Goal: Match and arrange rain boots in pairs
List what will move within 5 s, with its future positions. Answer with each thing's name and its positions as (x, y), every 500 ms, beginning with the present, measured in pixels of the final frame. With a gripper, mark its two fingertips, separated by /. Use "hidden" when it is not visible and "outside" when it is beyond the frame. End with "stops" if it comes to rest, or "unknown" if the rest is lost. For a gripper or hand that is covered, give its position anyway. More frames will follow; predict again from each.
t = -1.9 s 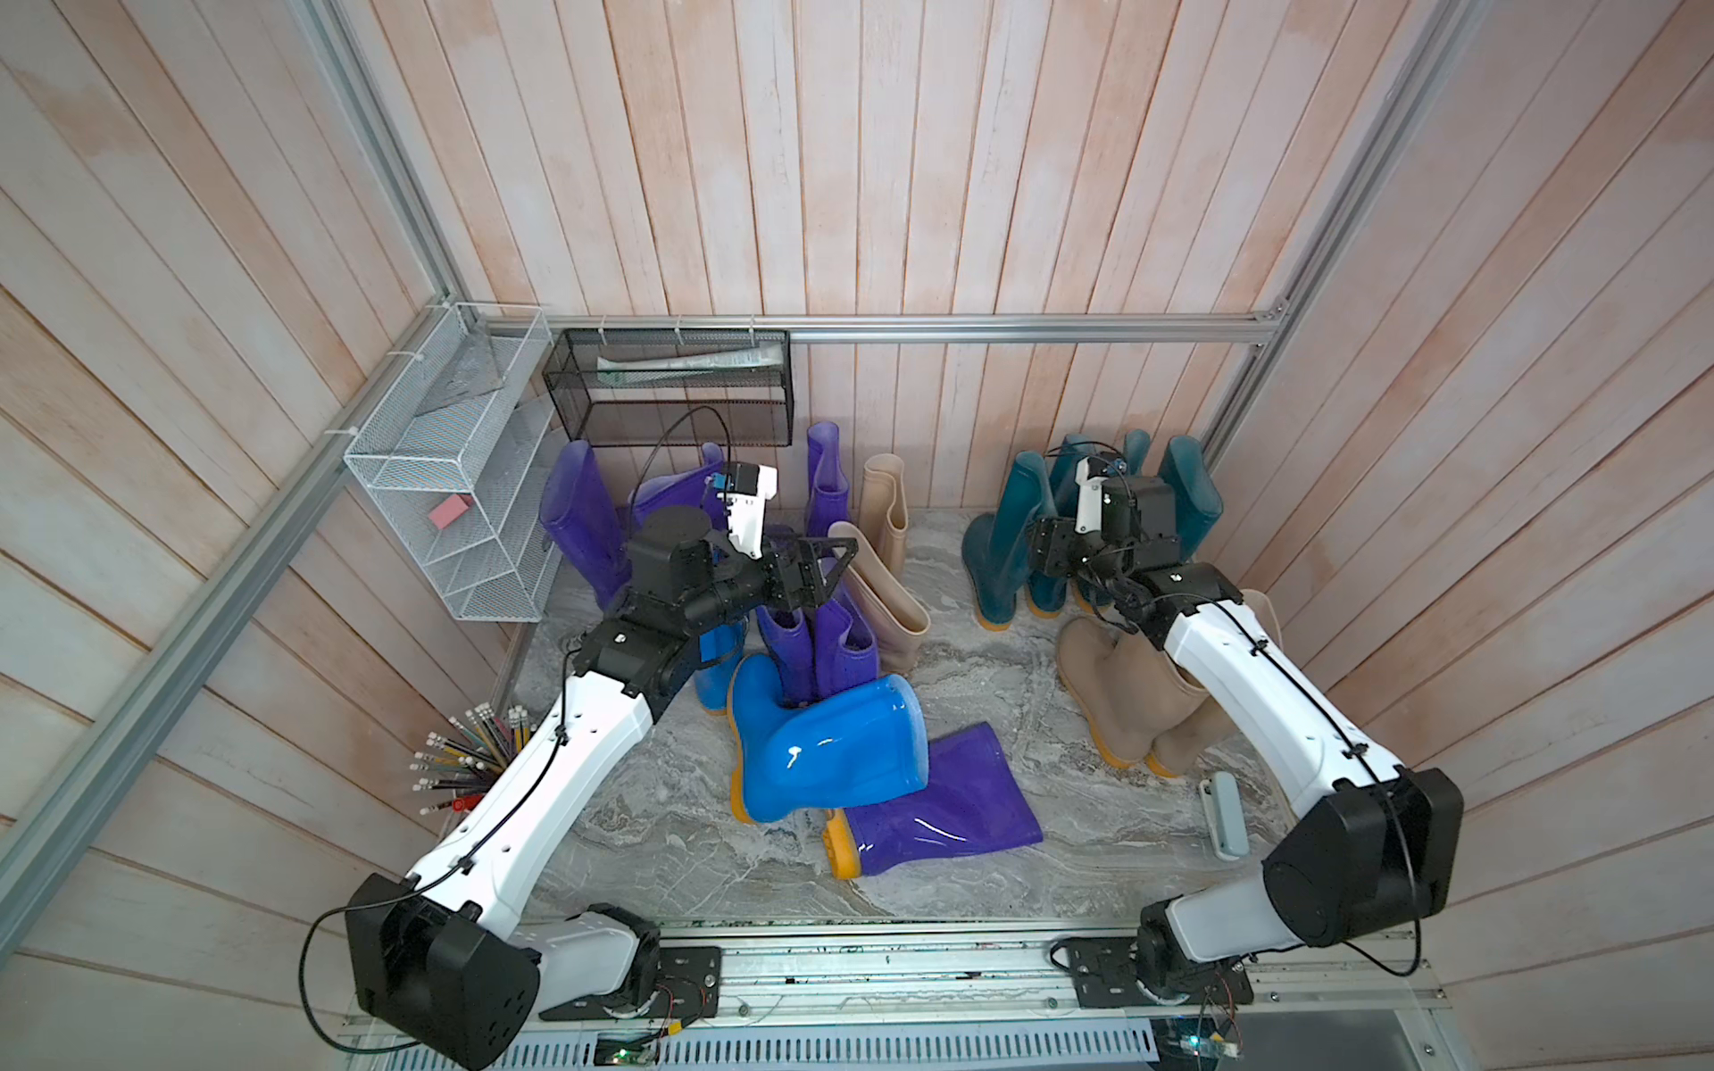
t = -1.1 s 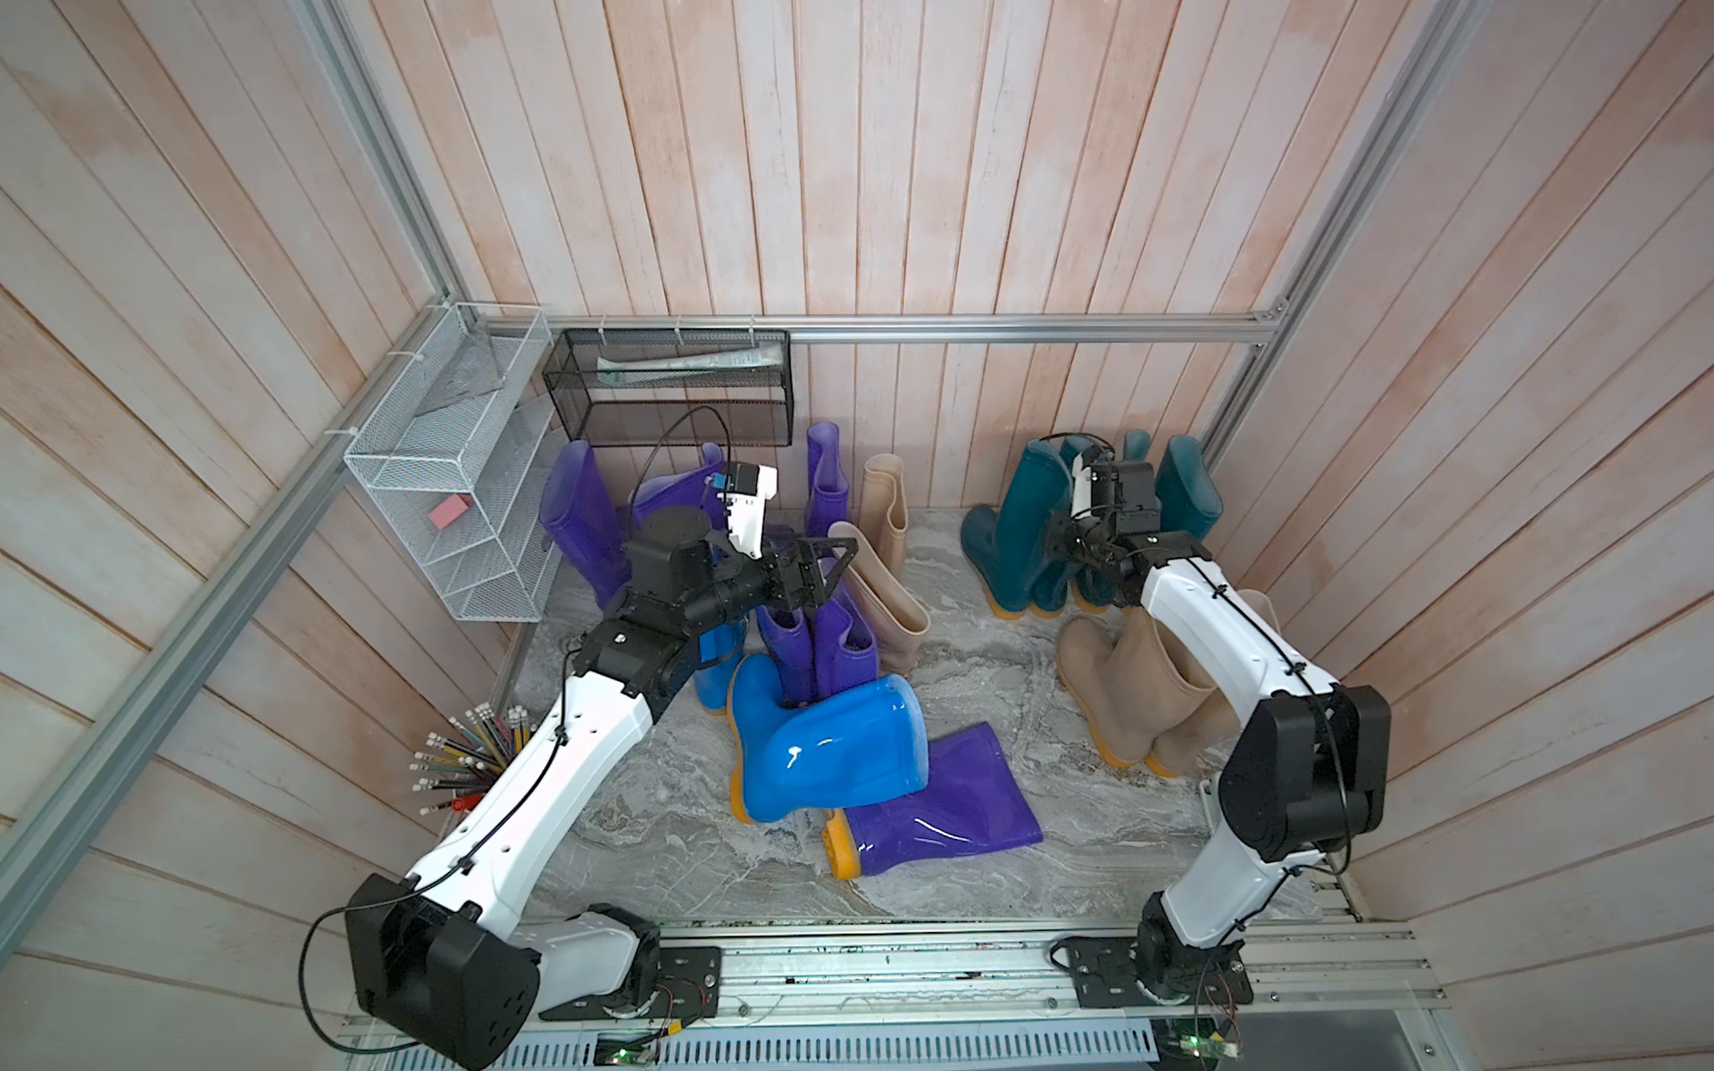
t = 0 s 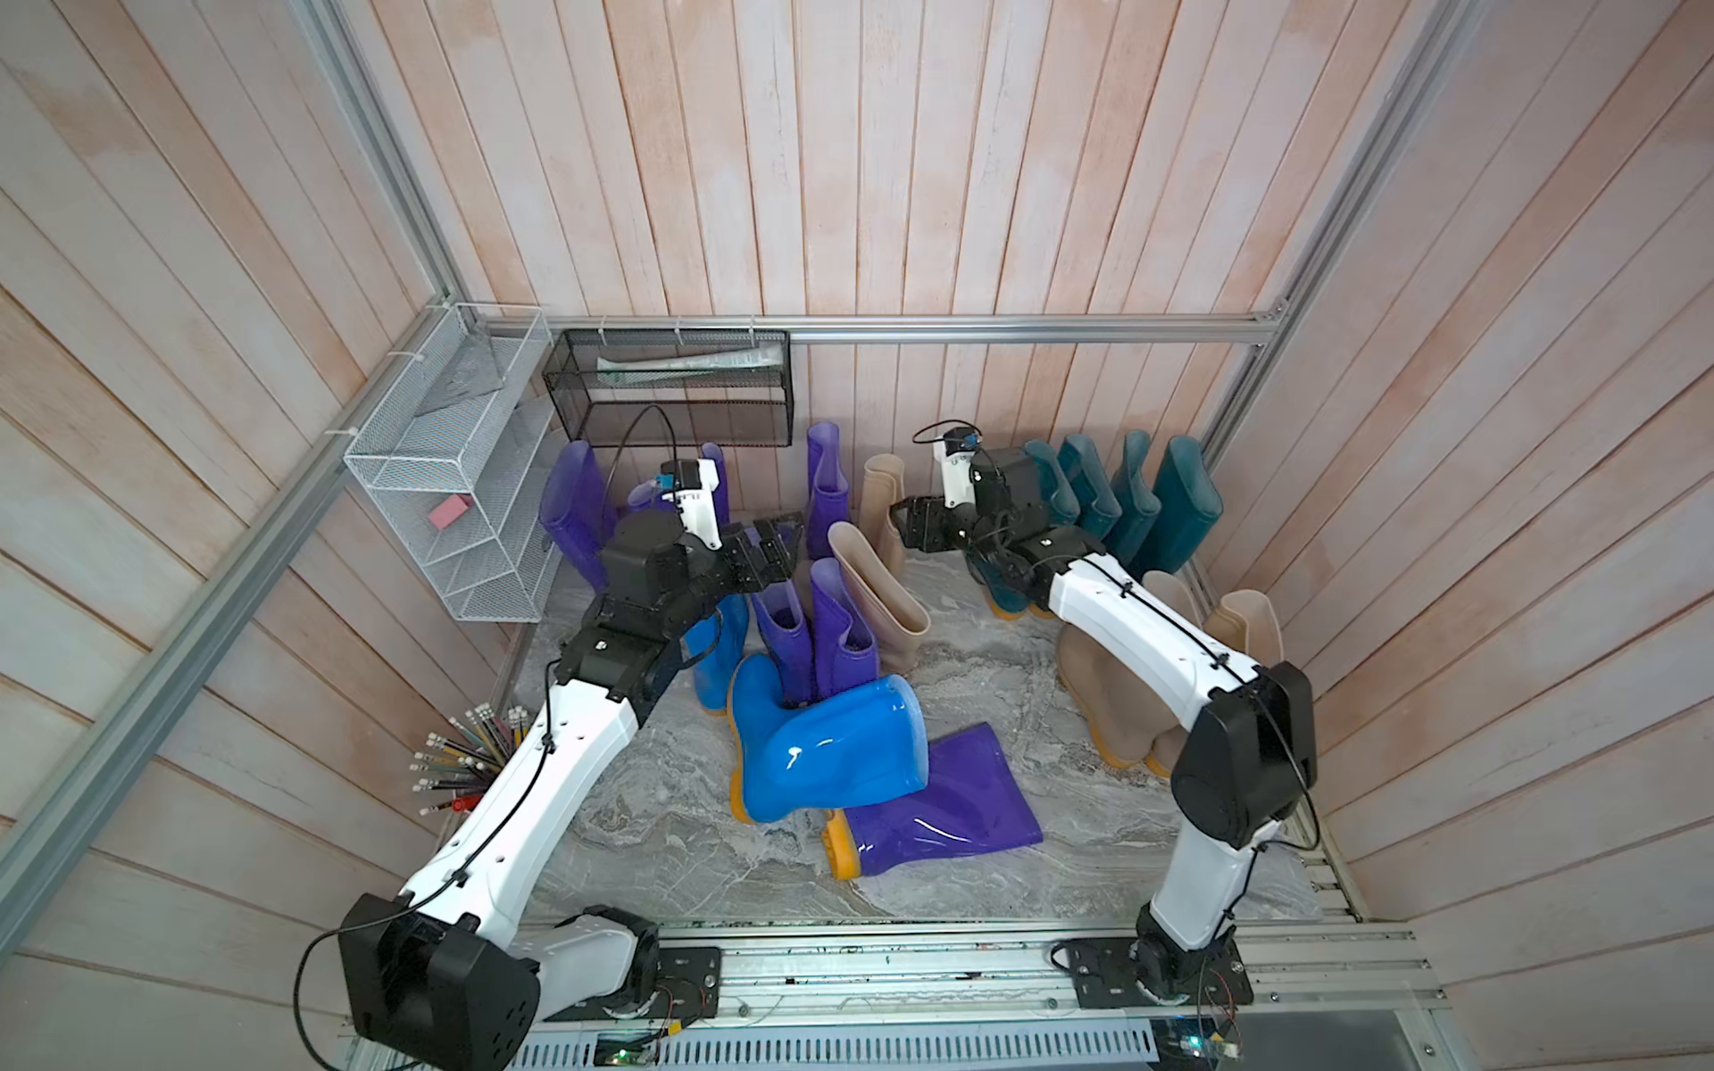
beige rain boot: (881, 525) (899, 523) (916, 522) (949, 540) (968, 554) stops
beige rain boot: (878, 600) (882, 598) (886, 597) (889, 597) (897, 595) (915, 588) (932, 581) (932, 581) (927, 582) (923, 583) (924, 560)
robot's left gripper: (744, 526)/(802, 518) (757, 533)/(812, 526) (758, 533)/(814, 527) (760, 533)/(815, 527) (762, 534)/(817, 528) (762, 534)/(817, 529) (766, 535)/(819, 530) (870, 571)/(912, 580) stops
robot's right gripper: (889, 510)/(930, 506) (904, 496)/(906, 496) (965, 476)/(967, 476) (1013, 491)/(1014, 492) (999, 494)/(1001, 495) (1003, 489)/(1038, 495) (1022, 495)/(1068, 500) (1010, 562)/(1044, 568) (1001, 561)/(1009, 563) (972, 565)/(995, 563) (932, 554)/(934, 554)

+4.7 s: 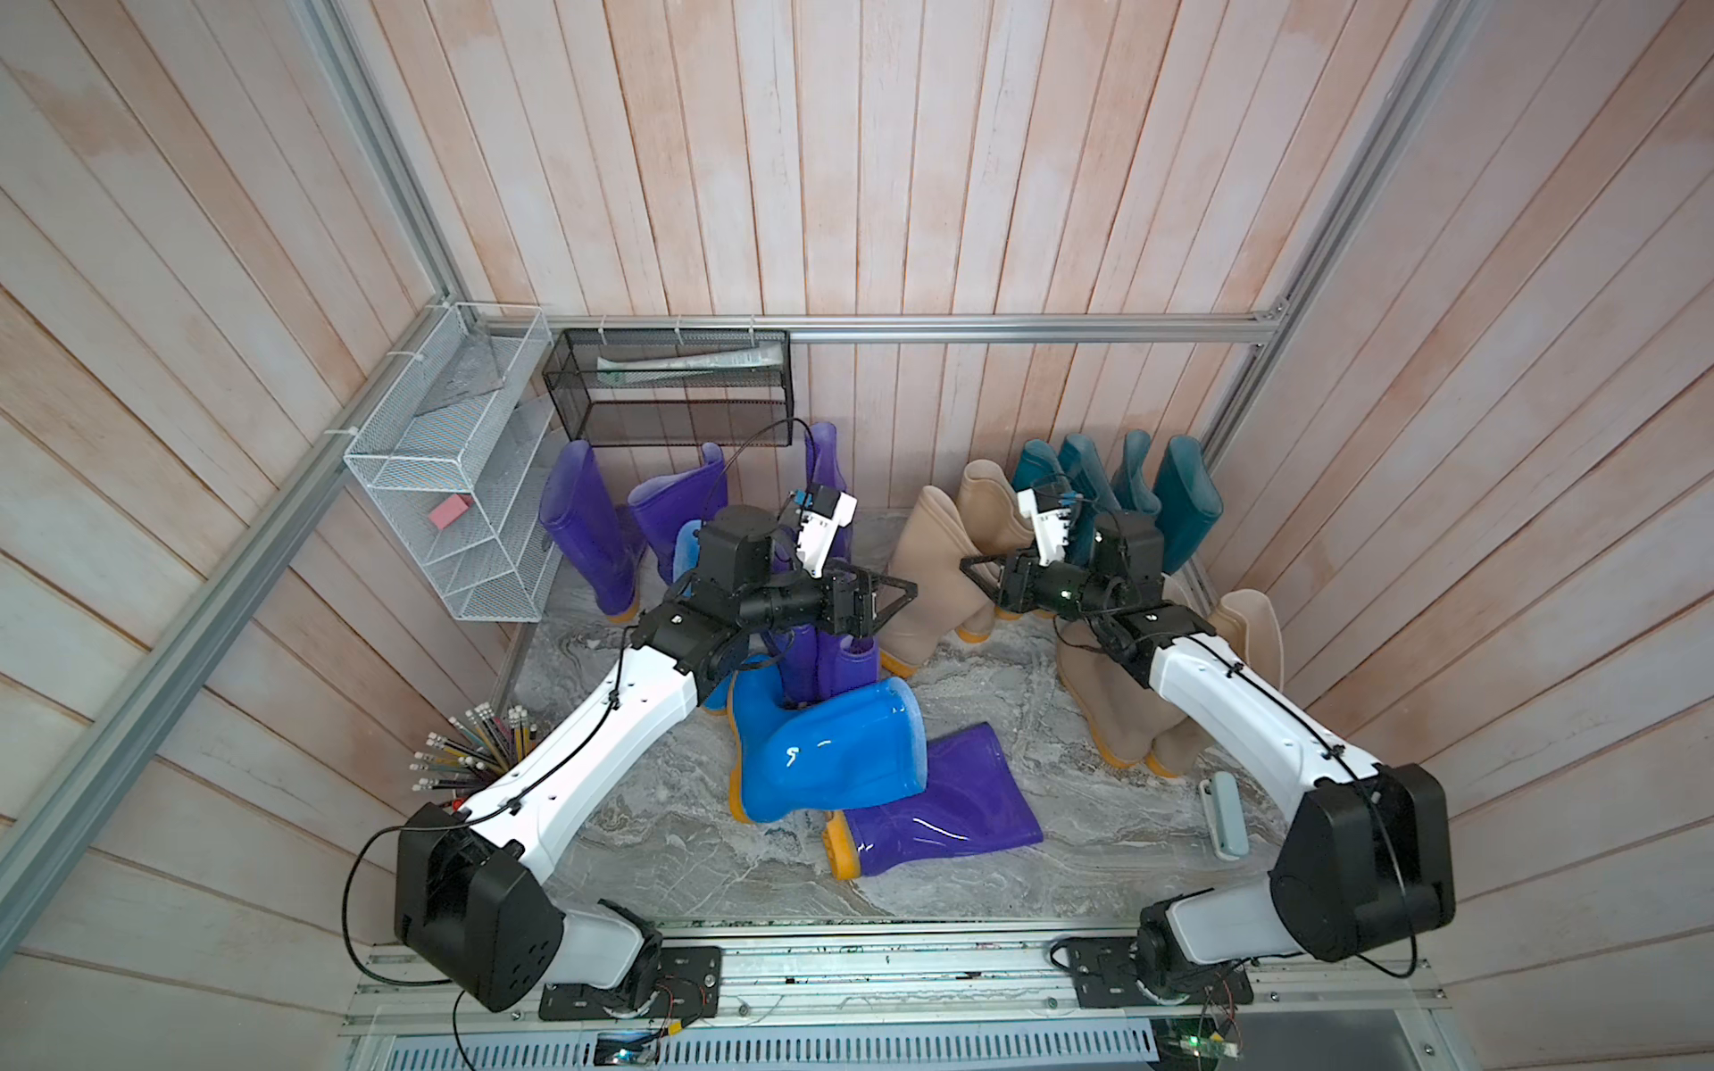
beige rain boot: (921, 584) (926, 548) (929, 531) (941, 557) (952, 568) (945, 569) (929, 562) (913, 555) (900, 549) stops
robot's left gripper: (871, 575)/(915, 591) (864, 569)/(910, 588) (843, 554)/(890, 570) (837, 550)/(884, 564) (838, 549)/(884, 561) (839, 548)/(885, 561) (839, 548)/(884, 561) (836, 548)/(882, 559) (860, 507)/(916, 516) (873, 520)/(930, 520) (914, 516)/(918, 516)
robot's right gripper: (960, 564)/(977, 561) (939, 532)/(940, 531) (946, 461)/(948, 461) (978, 500)/(980, 501) (981, 527)/(983, 527) (975, 520)/(977, 521) (936, 484)/(938, 485) (905, 494)/(921, 502) (946, 443)/(984, 450) (959, 486)/(996, 491) (964, 506)/(967, 506)

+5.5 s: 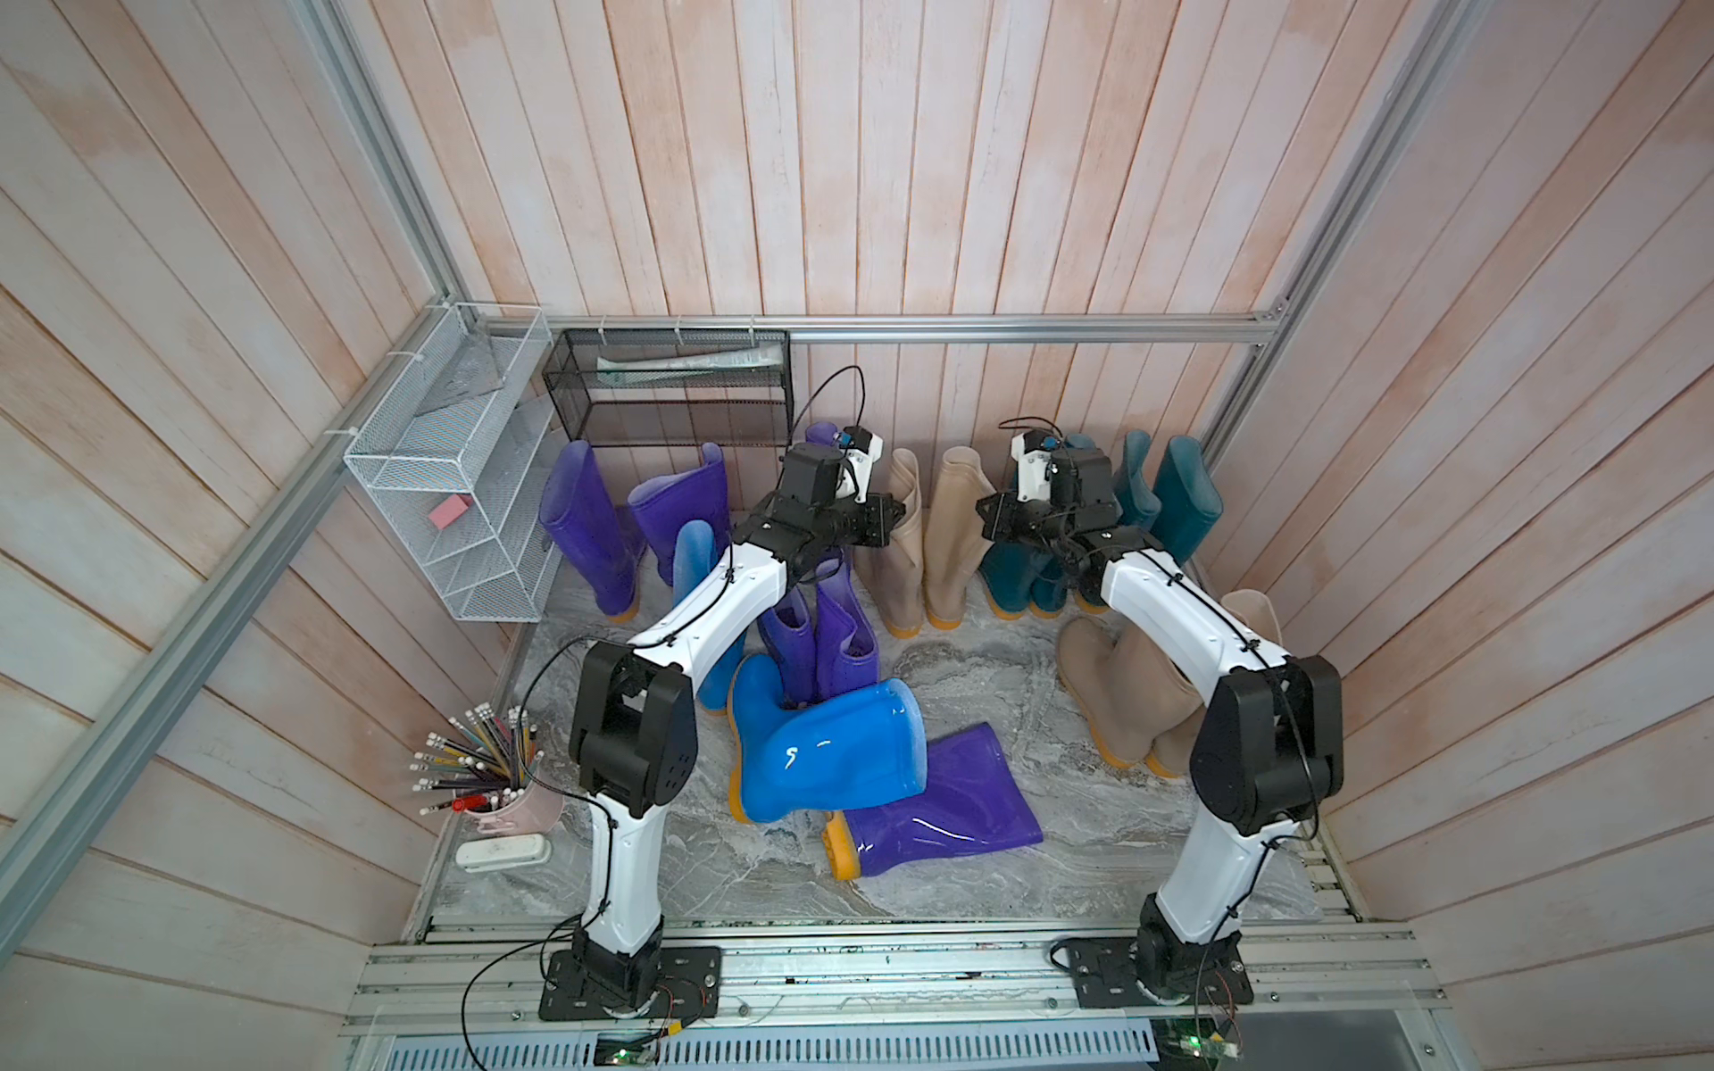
blue rain boot: (712, 621) (712, 621) (712, 621) (712, 621) (712, 621) (700, 621) (653, 648) (632, 656) stops
robot's left gripper: (902, 508)/(903, 508) (902, 500)/(950, 508) (769, 479)/(840, 485) (730, 576)/(800, 576) (645, 585)/(720, 569) (673, 593)/(676, 592) (630, 611)/(633, 609) (600, 628)/(666, 607) (727, 583)/(790, 584) (665, 593)/(749, 582) (597, 600)/(672, 570)
robot's right gripper: (976, 505)/(978, 505) (993, 480)/(1023, 483) (905, 558)/(941, 547) (874, 625)/(913, 605) (913, 635)/(958, 616) (898, 624)/(942, 605) (897, 608)/(938, 589) (905, 606)/(947, 589) (889, 599)/(932, 585) (922, 702)/(959, 683) (891, 746)/(923, 731)

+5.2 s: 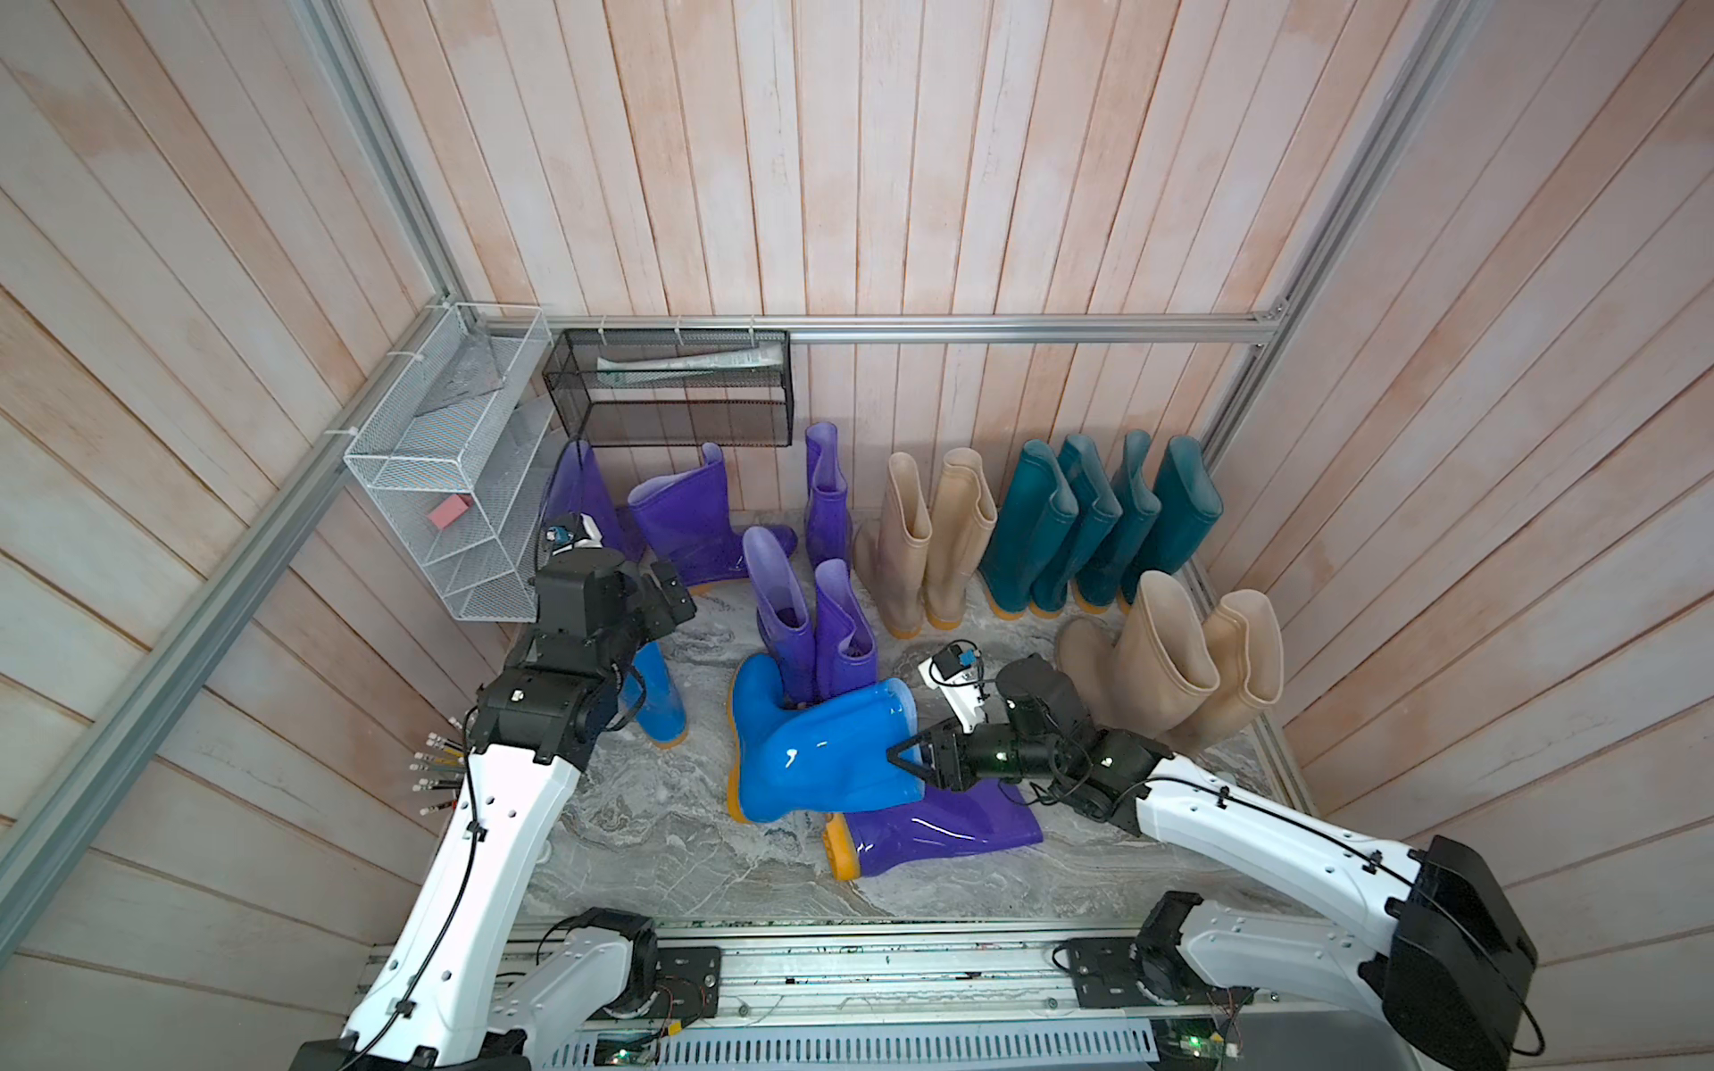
blue rain boot: (817, 744) (793, 750) (767, 713) (736, 666) (722, 645) stops
robot's left gripper: (598, 600)/(673, 570) (591, 595)/(667, 566) (579, 580)/(656, 549) (575, 575)/(654, 544) (569, 569)/(649, 538) (566, 567)/(646, 535) (584, 554)/(661, 525) (716, 520)/(788, 511) (726, 528)/(797, 525) (717, 545)/(788, 541) (716, 546)/(787, 541)
robot's right gripper: (888, 754)/(901, 747) (830, 755)/(831, 753) (800, 695)/(802, 692) (738, 620)/(740, 617) (716, 614)/(717, 611) (712, 619)/(713, 615) (719, 589)/(750, 527) (916, 542)/(972, 522) (974, 742)/(1021, 737) (994, 828)/(1037, 842) (996, 822)/(997, 822)

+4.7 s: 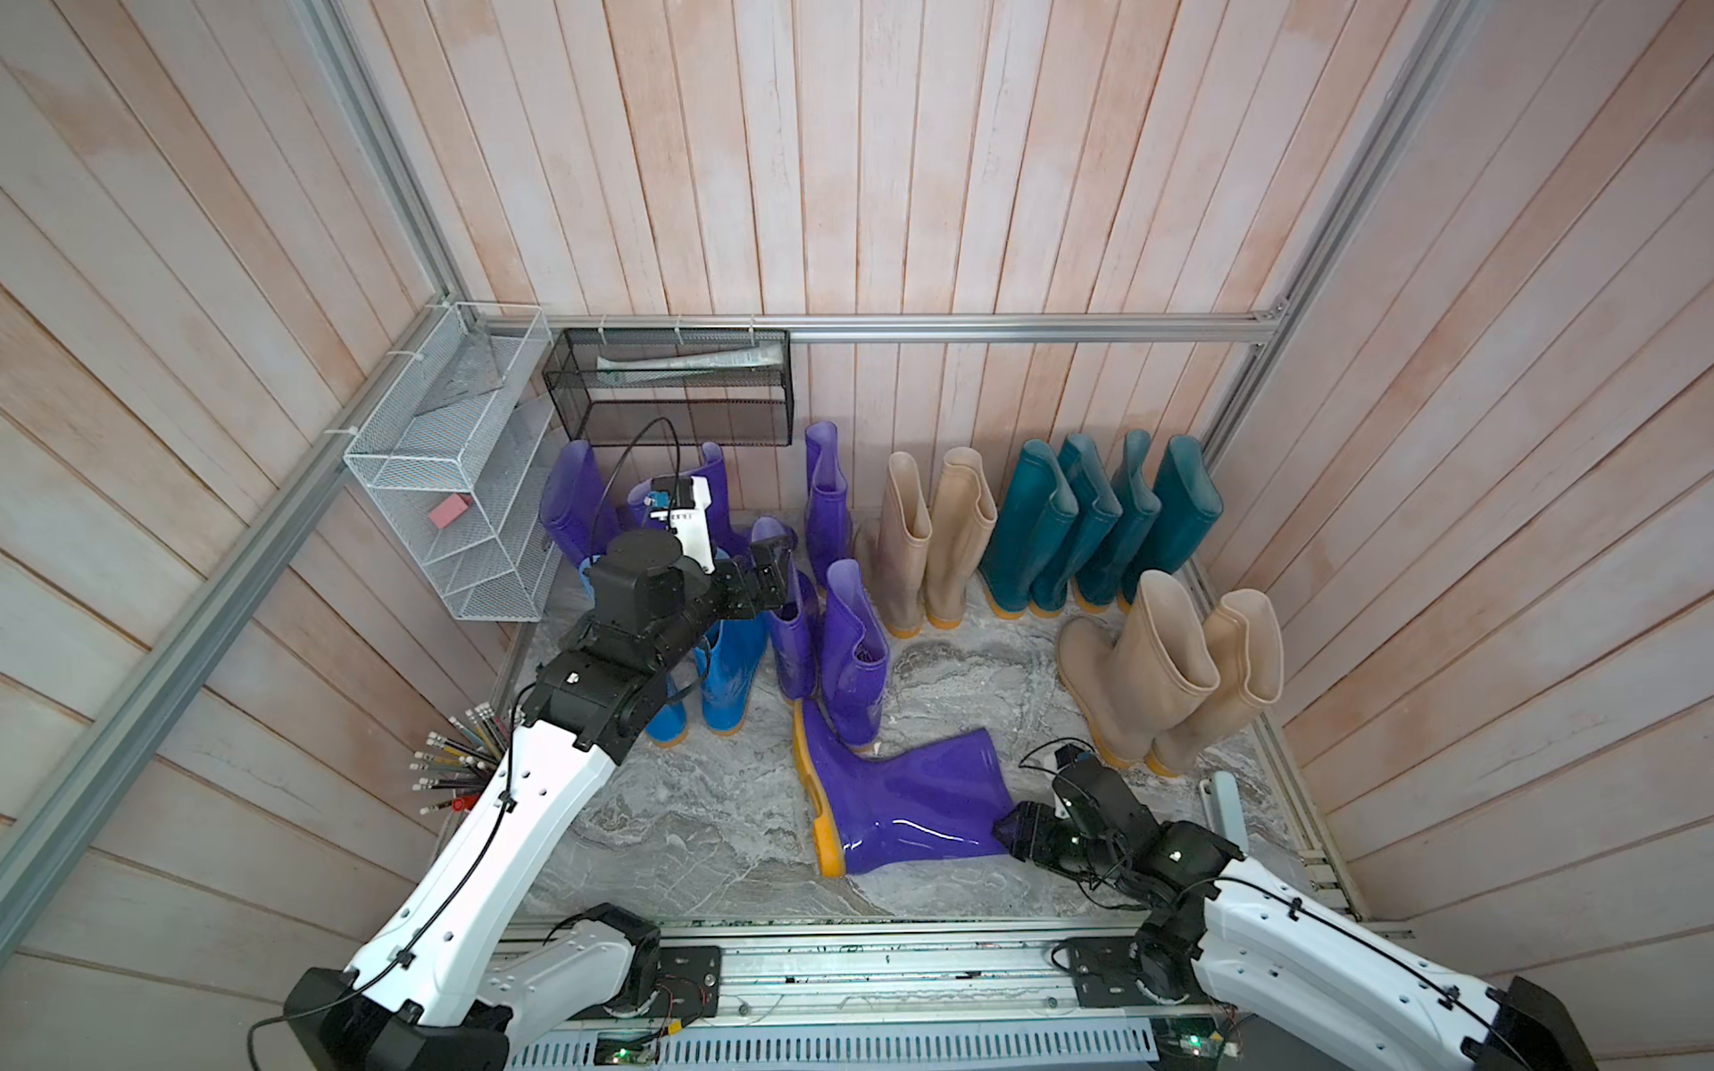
purple rain boot: (900, 798) (889, 798) (940, 764) (991, 740) (1034, 749) (1026, 731) (1017, 737) (1010, 742) (1010, 742) (1012, 742) (1023, 742)
purple rain boot: (852, 653) (852, 653) (871, 652) (889, 649) stops
robot's right gripper: (994, 829)/(1027, 842) (988, 802)/(989, 803) (1006, 718)/(1007, 718) (1054, 689)/(1056, 689) (1073, 684)/(1074, 683) (1032, 665)/(1033, 664) (999, 730)/(1003, 727) (1059, 667)/(1118, 653) (1025, 673)/(1093, 672) (998, 660)/(1069, 667) (1006, 685)/(1068, 689)

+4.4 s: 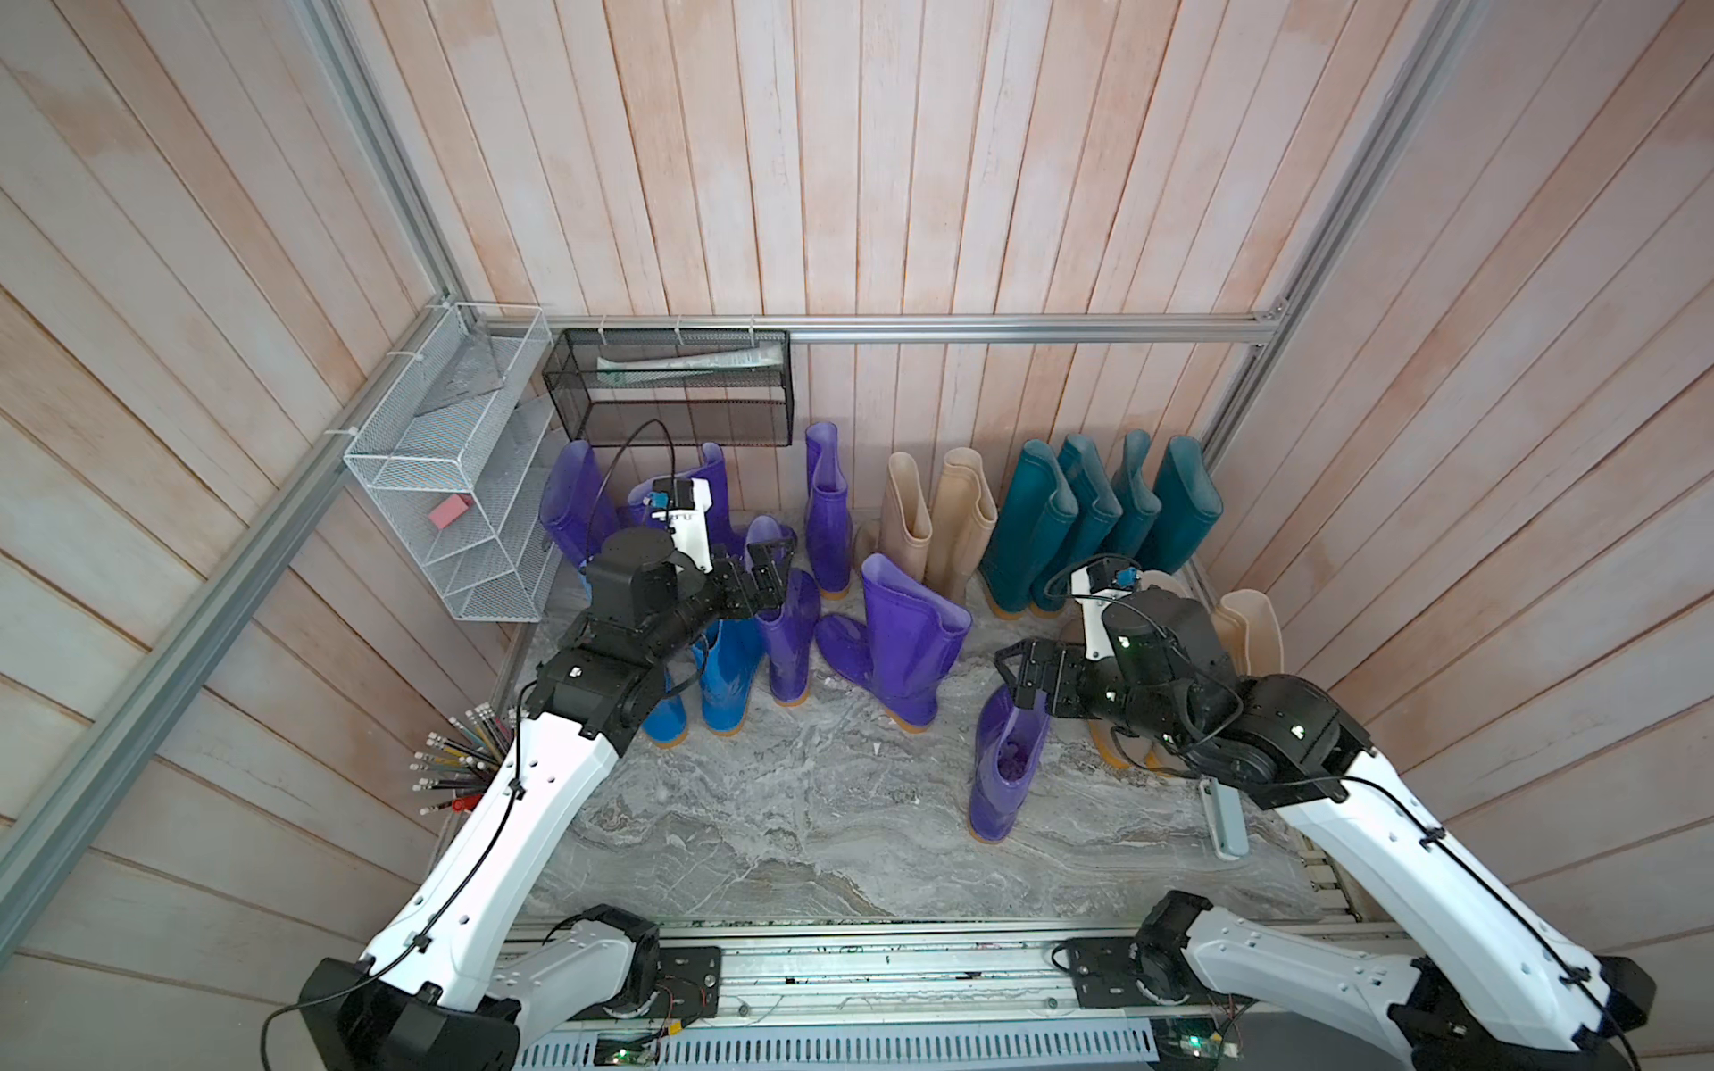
purple rain boot: (897, 643) (897, 643) (897, 643) (897, 643) (897, 643) (897, 643) (897, 643) (893, 644) (888, 622) (903, 530) (959, 448)
robot's left gripper: (726, 549)/(792, 544) (729, 548)/(794, 545) (728, 548)/(792, 544) (726, 549)/(791, 545) (720, 548)/(784, 543) (717, 547)/(782, 541) (714, 546)/(779, 540) (715, 547)/(779, 541) (717, 547)/(781, 541) (763, 571)/(824, 582) (946, 678)/(1009, 728)
robot's right gripper: (999, 657)/(1069, 663) (1003, 683)/(1076, 690) (1048, 688)/(1051, 687) (1055, 671)/(1058, 670) (1012, 672)/(1015, 671) (967, 672)/(992, 664) (935, 595)/(995, 565) (901, 617)/(946, 585) (906, 607)/(909, 606) (937, 506)/(940, 504) (1045, 389)/(1049, 387)

